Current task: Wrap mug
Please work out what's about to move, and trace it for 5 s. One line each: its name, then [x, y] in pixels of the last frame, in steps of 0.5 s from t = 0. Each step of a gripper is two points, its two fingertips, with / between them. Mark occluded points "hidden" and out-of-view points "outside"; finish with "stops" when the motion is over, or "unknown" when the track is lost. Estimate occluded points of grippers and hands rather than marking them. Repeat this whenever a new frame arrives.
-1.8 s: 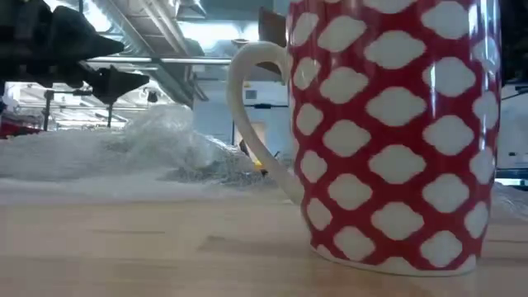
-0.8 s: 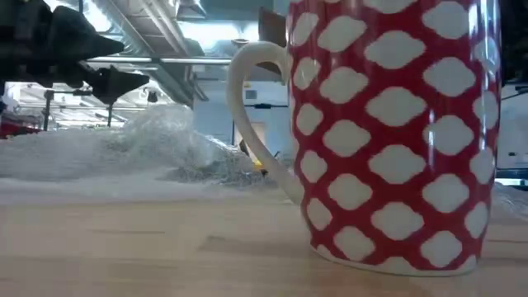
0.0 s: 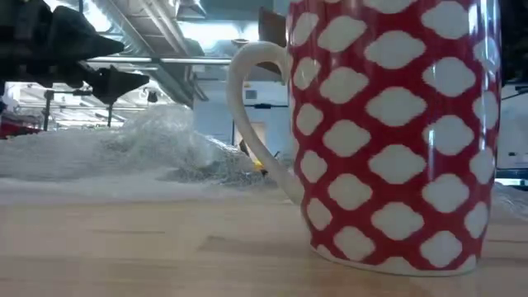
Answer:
left gripper: [125, 47]/[149, 79] [125, 47]/[149, 79] [125, 47]/[149, 79] [125, 47]/[149, 79] [125, 47]/[149, 79] [125, 47]/[149, 79] [127, 49]/[150, 79] [128, 53]/[150, 80] [129, 54]/[150, 82] [129, 53]/[150, 83] [131, 32]/[151, 70]

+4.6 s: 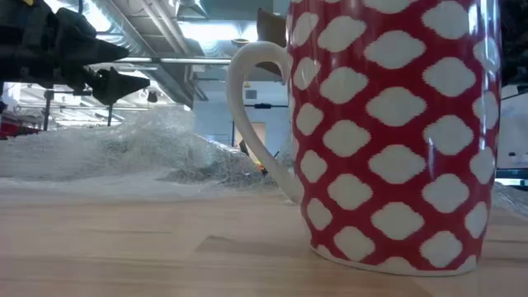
clear bubble wrap sheet: [132, 163] [132, 163] [132, 163] [132, 163] [132, 163] [132, 163] [132, 163] [127, 155] [116, 134] [98, 118] [83, 114]
left gripper: [129, 53]/[150, 83] [131, 27]/[151, 66] [118, 0]/[147, 46] [127, 28]/[144, 54] [136, 56]/[142, 61] [131, 105]/[132, 96] [142, 151]/[144, 139] [135, 144]/[138, 140] [95, 108]/[99, 105] [40, 89]/[47, 87] [6, 84]/[13, 82]
right gripper: [392, 51]/[363, 81] [392, 51]/[363, 81] [392, 51]/[363, 81] [392, 51]/[363, 81] [392, 51]/[363, 81] [392, 51]/[363, 81] [392, 51]/[363, 81] [392, 51]/[363, 81] [365, 59]/[342, 82] [240, 97]/[240, 107] [147, 162]/[163, 159]

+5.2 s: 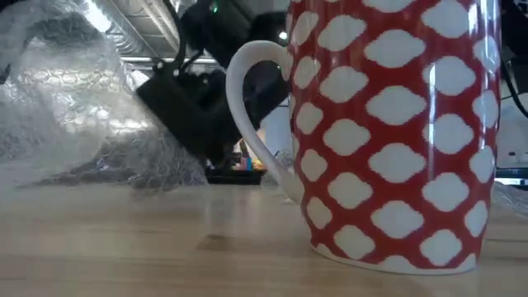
red and white patterned mug: [388, 128] [388, 128] [388, 128] [388, 128] [388, 128] [388, 128] [388, 128] [452, 130] [466, 132] stops
clear bubble wrap sheet: [79, 115] [73, 120] [75, 122] [82, 145] [84, 196] [89, 200] [91, 200] [95, 191] [111, 194] [153, 216] [157, 221]
left gripper: [0, 83]/[7, 80] [0, 64]/[0, 64] [0, 58]/[10, 58] [12, 86]/[28, 86] [70, 140]/[83, 140] [124, 169]/[136, 165] [124, 177]/[134, 173] [124, 178]/[134, 175] [125, 180]/[134, 177] [126, 182]/[134, 178] [131, 144]/[139, 137]
right gripper: [136, 190]/[153, 183] [180, 196]/[186, 191] [189, 192]/[196, 189] [198, 181]/[209, 177] [184, 153]/[193, 151] [125, 116]/[136, 122] [116, 167]/[106, 159] [192, 205]/[204, 205] [167, 193]/[180, 191] [180, 128]/[188, 124] outside

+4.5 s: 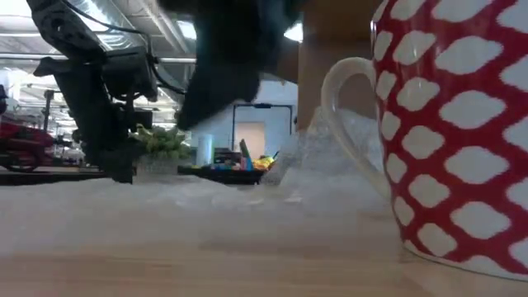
red and white patterned mug: [466, 132] [466, 132] [466, 132] [466, 131] [465, 131] [340, 54] [176, 65] [140, 117] [137, 140] [133, 143] [130, 146]
clear bubble wrap sheet: [153, 216] [157, 221] [161, 224] stops
left gripper: [126, 182]/[134, 178] [131, 144]/[139, 137] [136, 109]/[144, 98] [140, 95]/[145, 78] [140, 87]/[142, 68] [132, 81]/[132, 57] [83, 73]/[116, 63] [101, 75]/[114, 57] [116, 77]/[115, 53] stops
right gripper: [180, 128]/[188, 124] outside outside outside [433, 37]/[470, 12] outside [175, 45]/[198, 66] [170, 100]/[189, 110] [165, 113]/[183, 119] [160, 87]/[179, 96] [155, 62]/[176, 74]

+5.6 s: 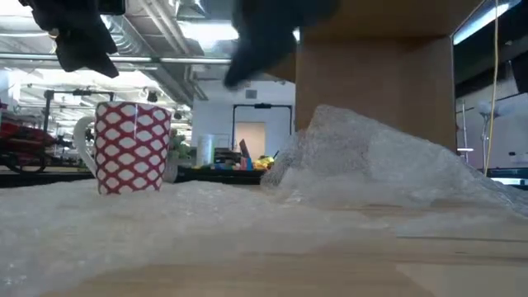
clear bubble wrap sheet: [161, 227] [161, 227] [163, 226] [154, 192] [141, 146] [129, 115] [122, 114] [125, 119] [131, 128] stops
left gripper: [116, 78]/[116, 52] [116, 77]/[116, 52] [118, 79]/[118, 54] [117, 86]/[119, 64] [116, 95]/[118, 78] [121, 86]/[122, 66] [125, 46]/[139, 20] [122, 51]/[145, 37] [140, 96]/[123, 95] [138, 102]/[120, 99] [136, 103]/[120, 99]
right gripper: [228, 86]/[236, 70] [292, 173]/[257, 147] [280, 243]/[254, 206] [240, 188]/[231, 158] [202, 89]/[202, 75] [176, 32]/[183, 29] [177, 54]/[184, 51] [178, 61]/[185, 58] [175, 61]/[183, 58] [184, 59]/[185, 54] [195, 63]/[184, 55]

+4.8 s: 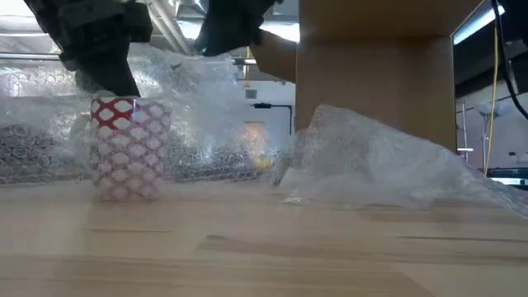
red and white patterned mug: [128, 148] [128, 148] [127, 148] [126, 148] [126, 148] [123, 147] [117, 146] [114, 145] [116, 144] [122, 144] [138, 143]
clear bubble wrap sheet: [132, 130] [130, 134] [126, 138] [125, 139] [125, 140] [125, 140] [124, 139] [118, 139] [116, 139] [116, 136] [117, 128]
left gripper: [138, 102]/[120, 99] [132, 103]/[120, 99] [122, 75]/[123, 59] [59, 85]/[71, 65] [101, 91]/[88, 83] [138, 102]/[117, 97] [120, 120]/[118, 110] [116, 98]/[119, 87] [62, 106]/[74, 97] [26, 120]/[44, 110] [95, 124]/[103, 106]
right gripper: [206, 55]/[196, 48] [173, 79]/[162, 71] [174, 98]/[157, 90] [175, 102]/[156, 95] [175, 102]/[157, 95] [169, 95]/[154, 89] [158, 84]/[148, 78] [169, 99]/[148, 89] [173, 102]/[150, 92] [177, 104]/[153, 92] [183, 108]/[160, 92]

